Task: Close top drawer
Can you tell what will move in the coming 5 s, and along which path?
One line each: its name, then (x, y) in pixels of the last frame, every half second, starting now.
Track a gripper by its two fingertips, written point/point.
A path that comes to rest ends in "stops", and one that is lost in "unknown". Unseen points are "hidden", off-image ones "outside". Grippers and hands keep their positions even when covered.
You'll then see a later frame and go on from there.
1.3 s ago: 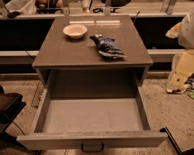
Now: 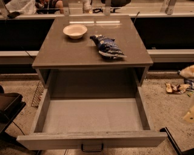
grey top drawer with black handle: (92, 111) (92, 111) (92, 111) (92, 111) (92, 111) (92, 111) (92, 111) (92, 111) (92, 109) (92, 107) (92, 105)
robot gripper with yellowish fingers: (179, 73)/(183, 119) (178, 116)/(179, 135) (177, 146)/(178, 149) (172, 147)/(173, 151) (164, 151)/(165, 154) (152, 154)/(153, 154) (141, 154)/(142, 154) (129, 149)/(130, 152) (122, 144)/(123, 148) (118, 141)/(118, 145) (113, 137)/(113, 141)

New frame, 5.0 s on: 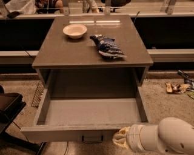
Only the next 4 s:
grey top drawer with black handle: (92, 105) (92, 98) (92, 91) (92, 83) (92, 80) (92, 80) (92, 78) stops
robot gripper with yellowish fingers: (113, 137)/(113, 141) (112, 130)/(112, 133) (111, 122)/(111, 125) (106, 111)/(106, 114) (104, 106)/(104, 109) (104, 102)/(104, 105) (106, 95)/(105, 97) (112, 90)/(111, 93) (133, 92)/(133, 95)

